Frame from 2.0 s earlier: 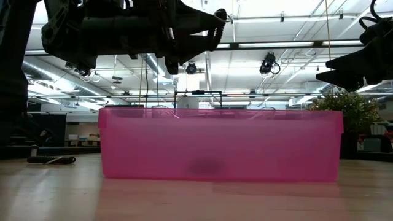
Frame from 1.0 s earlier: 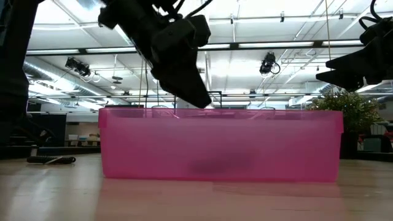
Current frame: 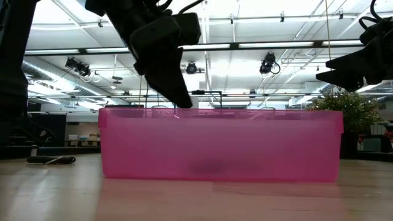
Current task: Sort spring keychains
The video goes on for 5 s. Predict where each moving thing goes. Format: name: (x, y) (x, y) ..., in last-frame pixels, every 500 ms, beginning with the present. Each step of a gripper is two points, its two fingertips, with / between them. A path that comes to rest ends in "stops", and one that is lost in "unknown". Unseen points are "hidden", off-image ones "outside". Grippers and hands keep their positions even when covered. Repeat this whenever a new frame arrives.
black spring keychain: (52, 160) (52, 160) (52, 160) (56, 160) (64, 158) (74, 156) (89, 143) (114, 112) (137, 83) (158, 59) (178, 34)
left gripper: (186, 108)/(191, 105) (130, 96)/(135, 91) (80, 97)/(84, 95) (67, 134)/(71, 131) (62, 163)/(68, 160) (69, 162)/(75, 160) (85, 150)/(89, 147) (112, 119)/(116, 116) (138, 90)/(141, 86) (161, 65)/(163, 59) (183, 40)/(185, 32)

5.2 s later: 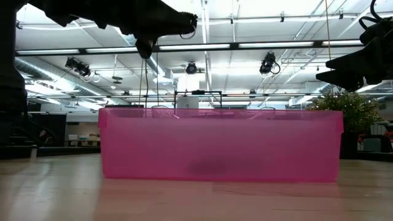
black spring keychain: (187, 24) (179, 67) (176, 93) hidden hidden hidden hidden hidden hidden hidden hidden
left gripper: (192, 30)/(194, 21) (185, 75)/(188, 69) (182, 102)/(186, 98) (179, 102)/(184, 98) (160, 101)/(162, 98) (111, 90)/(103, 84) (62, 79)/(43, 71) (26, 80)/(13, 72) (6, 83)/(0, 75) outside outside

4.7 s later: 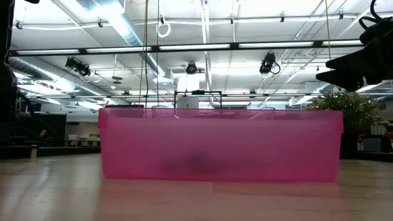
black spring keychain: hidden hidden hidden hidden (6, 166) (18, 157) (46, 140) (132, 88) (181, 71) (193, 71) hidden
left gripper: outside outside outside outside outside outside (57, 142)/(62, 139) (135, 85)/(139, 82) (180, 67)/(184, 63) (188, 66)/(192, 62) (188, 68)/(192, 65)

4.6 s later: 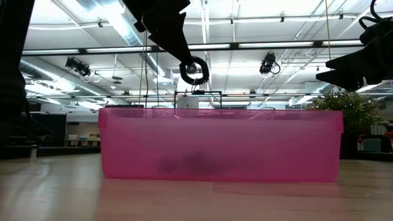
left gripper: (188, 66)/(192, 63) (187, 69)/(192, 65) (193, 64)/(199, 61) (200, 60)/(204, 56) (196, 70)/(200, 67) (192, 80)/(196, 77) (171, 74)/(172, 69) (150, 68)/(149, 62) (130, 62)/(125, 54) (123, 57)/(119, 48) (118, 52)/(114, 44)

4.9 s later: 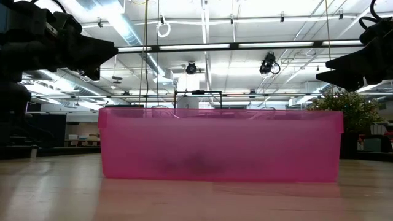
left gripper: (118, 52)/(114, 44) (117, 52)/(113, 44) (118, 61)/(114, 53) (119, 69)/(115, 61) stops

